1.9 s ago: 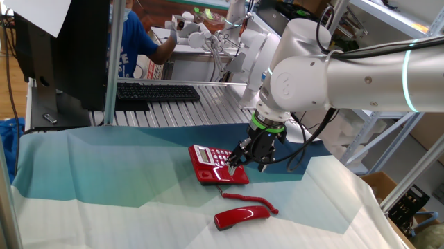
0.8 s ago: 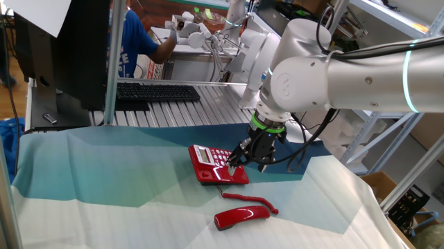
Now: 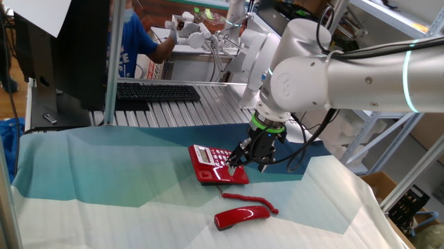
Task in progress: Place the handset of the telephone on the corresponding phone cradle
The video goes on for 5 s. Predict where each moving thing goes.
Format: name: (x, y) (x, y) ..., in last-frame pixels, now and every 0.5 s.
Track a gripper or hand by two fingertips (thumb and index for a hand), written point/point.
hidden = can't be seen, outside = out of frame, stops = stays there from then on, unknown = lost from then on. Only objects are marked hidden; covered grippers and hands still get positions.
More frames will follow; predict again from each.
robot gripper: (231, 174)/(261, 172) (234, 176)/(255, 174) (239, 177)/(249, 176) (243, 177)/(246, 177) stops

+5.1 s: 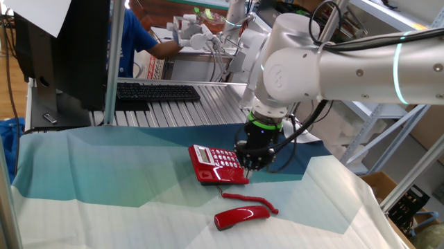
robot gripper: (246, 178)/(248, 178) (248, 182)/(250, 183) (248, 187)/(250, 188) (247, 194)/(248, 195) (248, 193)/(249, 194) (247, 193)/(249, 194) (247, 192)/(249, 194) (247, 192)/(249, 193) (247, 192)/(249, 193) (260, 204)/(262, 206) (267, 213)/(269, 214)
operator's gloved hand: (181, 35)/(176, 29) (185, 40)/(178, 33) (185, 44)/(178, 37) (185, 48)/(178, 41) (185, 46)/(178, 39) (185, 46)/(178, 39) (183, 44)/(176, 38) (179, 39)/(172, 33) (174, 31)/(166, 24) (179, 36)/(170, 28) (179, 37)/(170, 29)

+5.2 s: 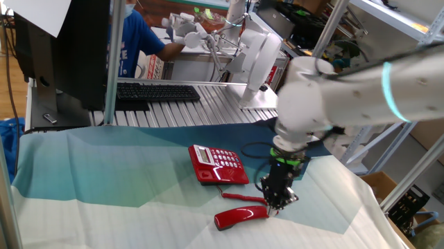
robot gripper: (268, 215)/(271, 216) (267, 215)/(270, 216) (264, 211)/(266, 213) (259, 206)/(261, 208) (258, 206)/(260, 207) (256, 207)/(259, 208) (255, 209)/(257, 210) (254, 211)/(256, 213) (252, 208)/(258, 217) (250, 205)/(258, 218) (247, 200)/(257, 216)

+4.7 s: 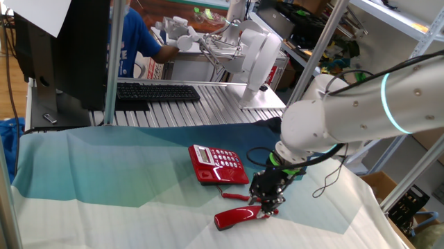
robot gripper: (249, 204)/(258, 217) (246, 198)/(257, 214) (242, 196)/(254, 213) (242, 199)/(254, 216) (243, 204)/(255, 220) (244, 208)/(255, 224) stops
operator's gloved hand: (173, 39)/(164, 32) (172, 37)/(162, 30) (171, 37)/(160, 30) (171, 40)/(161, 33) (172, 43)/(162, 36) (172, 46)/(162, 39) (172, 45)/(162, 38) (171, 43)/(161, 36) (169, 37)/(159, 30) (168, 32)/(158, 24) (169, 29)/(159, 21)

